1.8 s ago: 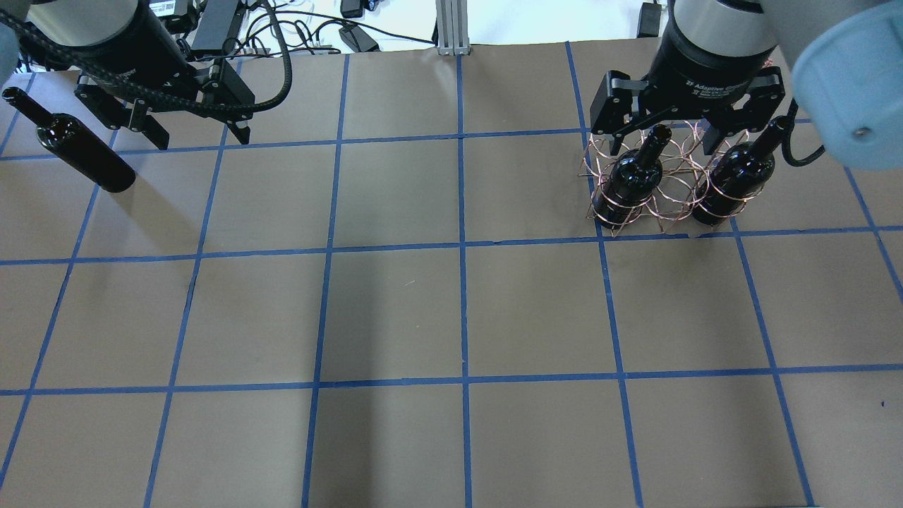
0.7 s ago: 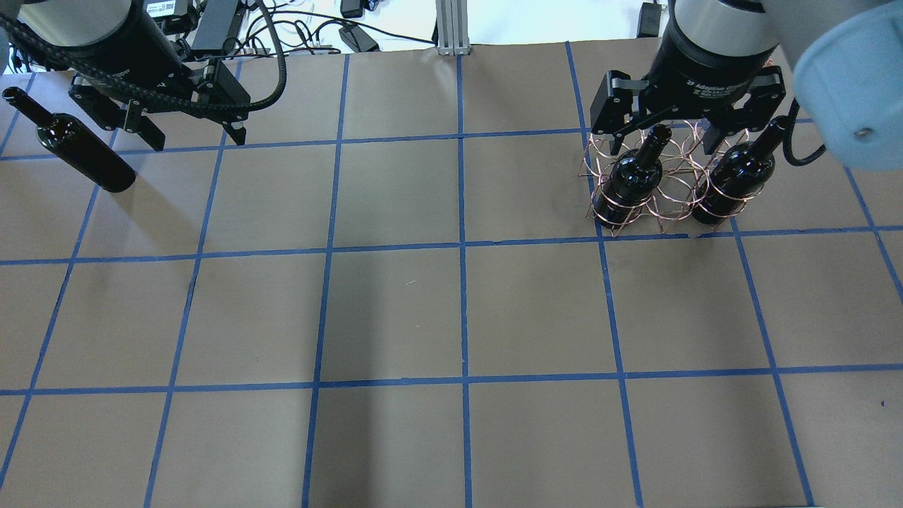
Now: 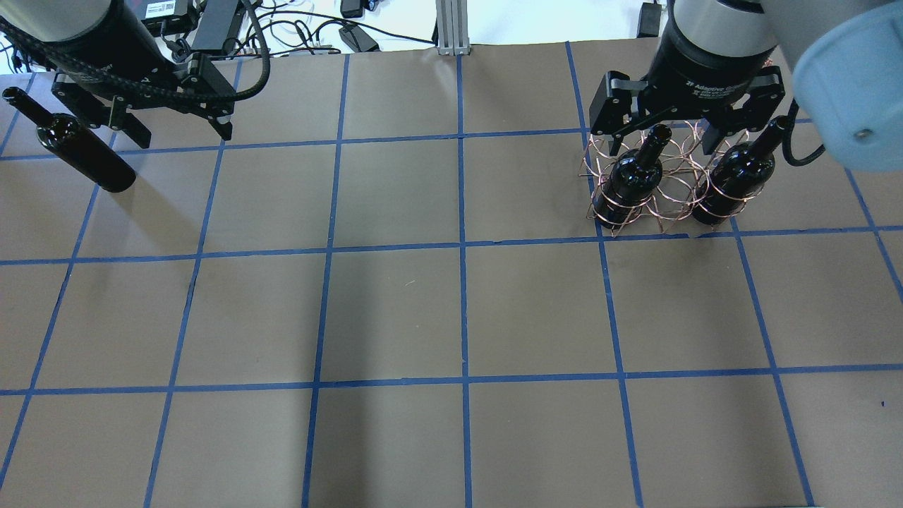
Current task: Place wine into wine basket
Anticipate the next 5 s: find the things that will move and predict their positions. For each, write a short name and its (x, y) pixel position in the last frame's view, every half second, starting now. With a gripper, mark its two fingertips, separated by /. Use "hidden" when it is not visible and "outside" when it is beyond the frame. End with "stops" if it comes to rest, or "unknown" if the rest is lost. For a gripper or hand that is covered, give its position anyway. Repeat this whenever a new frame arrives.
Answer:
dark wine bottle: (79, 148) (79, 148) (79, 148) (79, 148) (79, 148) (79, 148) (79, 148) (79, 148) (81, 147) (85, 142) (93, 136)
robot's left gripper: (150, 142)/(225, 134) (67, 128)/(140, 114) outside/(55, 89) outside/(4, 89) outside/(8, 100) outside/(33, 103) outside/(47, 106) (7, 120)/(51, 110) (28, 117)/(45, 113) (27, 115)/(45, 111) (50, 102)/(67, 97)

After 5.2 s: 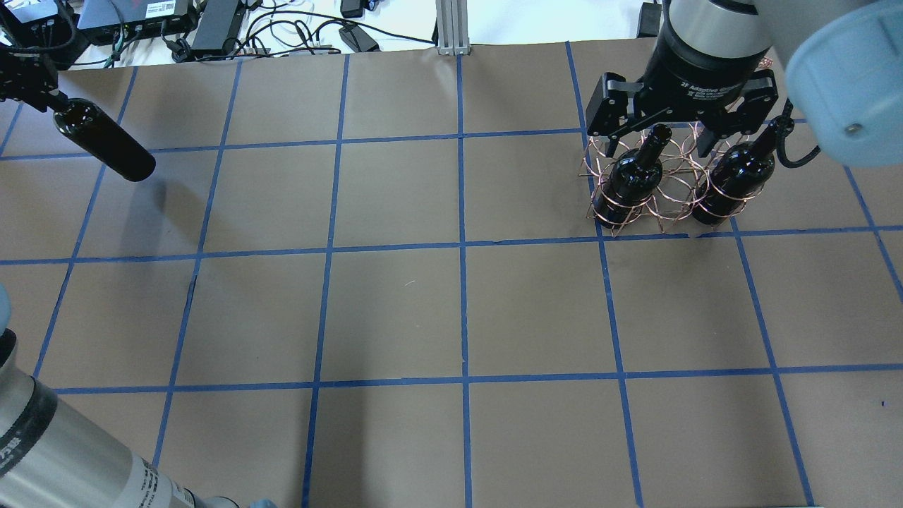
dark wine bottle: (97, 134) (184, 133) (253, 155) (295, 184) (308, 202) (318, 219) (323, 231) (326, 230) (356, 230) (368, 226) (377, 229)
robot's left gripper: (69, 96)/(87, 91) (140, 97)/(159, 92) (212, 120)/(232, 115) (261, 154)/(281, 149) (287, 179)/(307, 174) (292, 196)/(312, 191) (294, 204)/(314, 200) (296, 201)/(317, 197) (330, 204)/(350, 199) (340, 200)/(360, 195) (351, 204)/(371, 199)
robot's right gripper: (612, 151)/(696, 151) (611, 151)/(695, 151) (615, 142)/(700, 143) (603, 139)/(686, 143) (592, 136)/(674, 140) (592, 136)/(673, 140) (591, 139)/(672, 142) (591, 144)/(672, 148) stops

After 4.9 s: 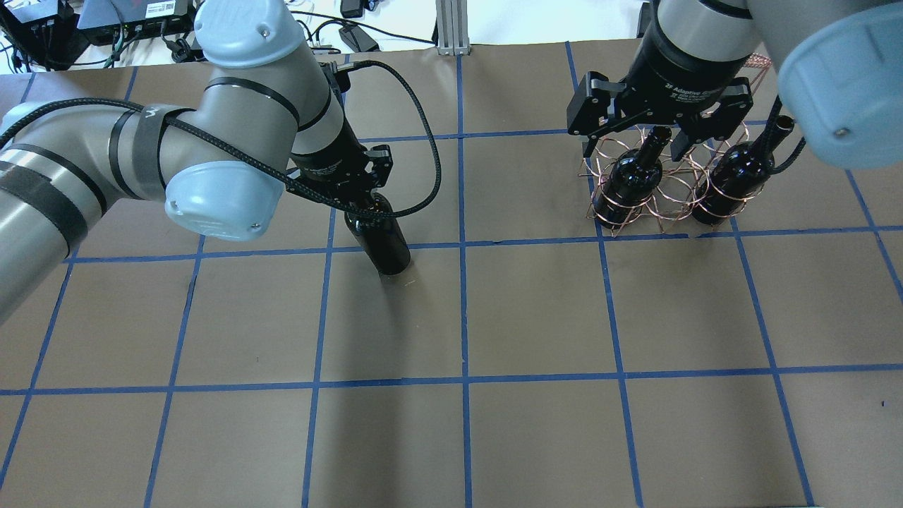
robot's left gripper: (348, 203)/(369, 198) (353, 206)/(374, 201) (355, 209)/(375, 204) (344, 212)/(388, 200) (312, 169)/(376, 154) (195, 105)/(268, 89) (112, 117)/(186, 104) (117, 139)/(190, 127) (119, 143)/(192, 131) (117, 151)/(190, 139) (119, 158)/(193, 146)
robot's right gripper: (590, 150)/(671, 153) (591, 152)/(671, 155) (590, 152)/(671, 155) (590, 152)/(671, 156) (584, 155)/(663, 158) (517, 159)/(593, 164) (388, 175)/(460, 186) (343, 215)/(407, 224) (350, 212)/(411, 215) (356, 208)/(412, 210) (360, 205)/(406, 205)

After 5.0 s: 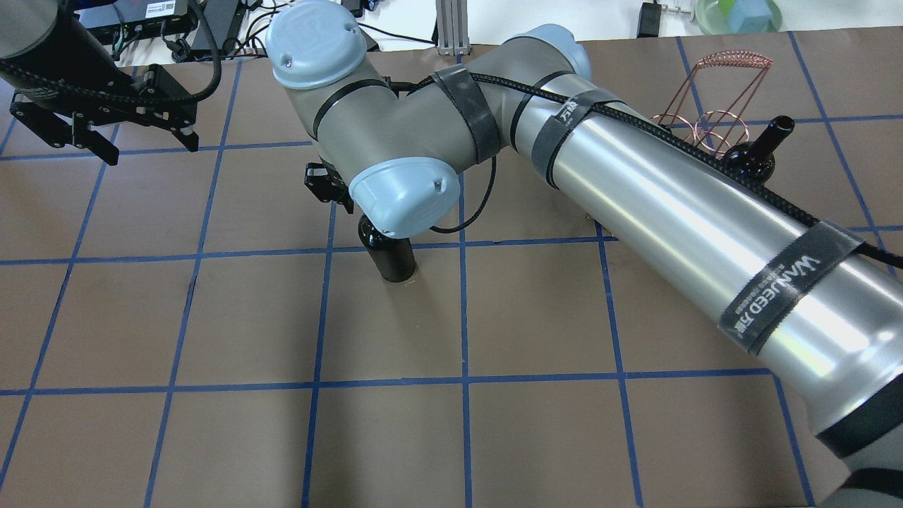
dark wine bottle: (385, 237) (386, 236) (394, 229) (500, 210) (605, 188) (708, 161) (732, 148) (719, 141) (708, 136) (705, 139) (699, 147)
robot's left gripper: (119, 159)/(193, 146) (114, 168)/(190, 156) (112, 170)/(188, 158) (114, 170)/(189, 156) (121, 169)/(196, 154) (122, 173)/(196, 158) stops
robot's right gripper: (360, 205)/(406, 205) (368, 204)/(400, 204) (382, 192)/(403, 192) (475, 152)/(499, 151) (635, 137)/(661, 133) (742, 110)/(768, 103) (740, 67)/(766, 63) (729, 72)/(753, 67) (725, 78)/(748, 72) (720, 82)/(743, 76) (711, 97)/(732, 91)

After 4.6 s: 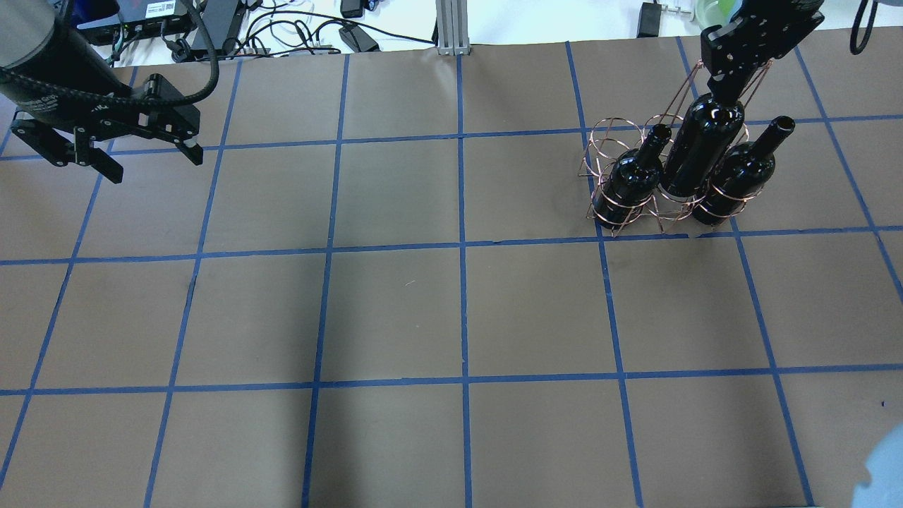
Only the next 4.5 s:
dark wine bottle: (704, 140) (698, 149) (692, 158) (686, 167) (683, 178) stops
robot's left gripper: (124, 176)/(198, 159) (123, 177)/(198, 160) (123, 176)/(198, 160) (159, 169)/(234, 162) (162, 171)/(239, 166) stops
robot's right gripper: (719, 84)/(741, 78) (710, 100)/(731, 94) (704, 106)/(724, 101) (699, 120)/(719, 115) (693, 117)/(729, 108) (700, 102)/(767, 85) (706, 135)/(788, 123) (661, 144)/(747, 139) (635, 135)/(721, 128) (629, 111)/(713, 105)

